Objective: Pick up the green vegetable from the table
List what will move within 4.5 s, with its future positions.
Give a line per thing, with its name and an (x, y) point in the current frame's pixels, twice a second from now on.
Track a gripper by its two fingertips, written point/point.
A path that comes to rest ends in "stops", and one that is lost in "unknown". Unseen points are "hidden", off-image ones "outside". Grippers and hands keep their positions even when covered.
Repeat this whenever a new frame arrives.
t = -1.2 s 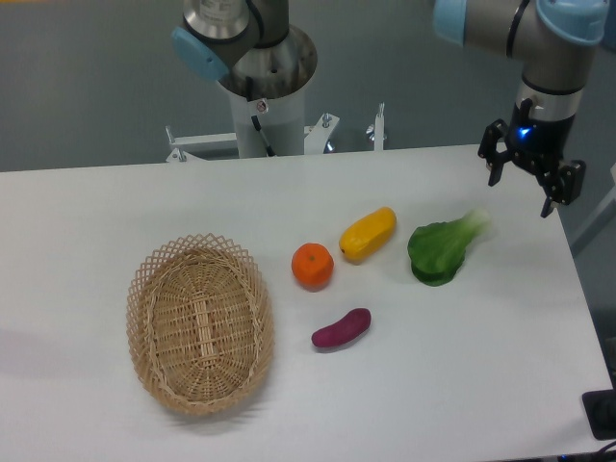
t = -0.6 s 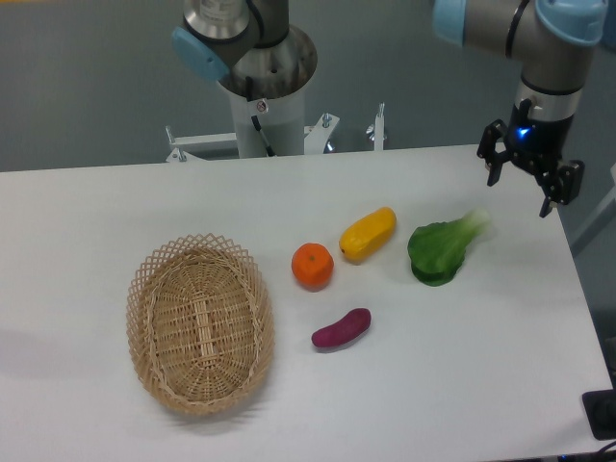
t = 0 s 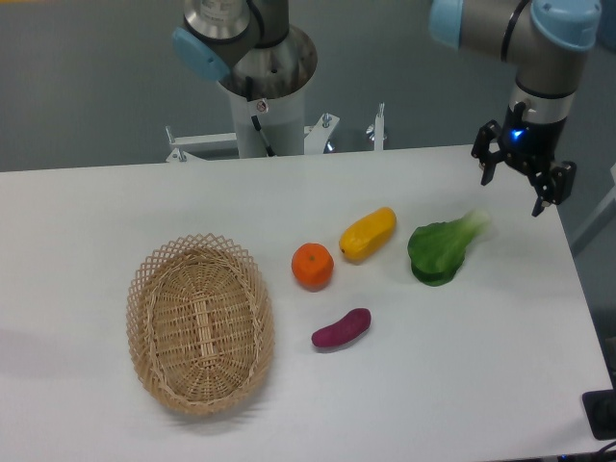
green bok choy: (444, 248) (444, 248) (444, 248) (444, 248) (444, 249) (448, 249) (468, 247) (493, 248) (501, 256) (499, 261)
gripper: (534, 212)/(487, 183) (521, 212)/(480, 180) (514, 221)/(481, 187) (498, 225)/(466, 192) (492, 232)/(461, 201) (486, 226)/(474, 214) (512, 219)/(499, 208) (541, 214)/(523, 203) (541, 227)/(522, 217) (536, 232)/(517, 221)

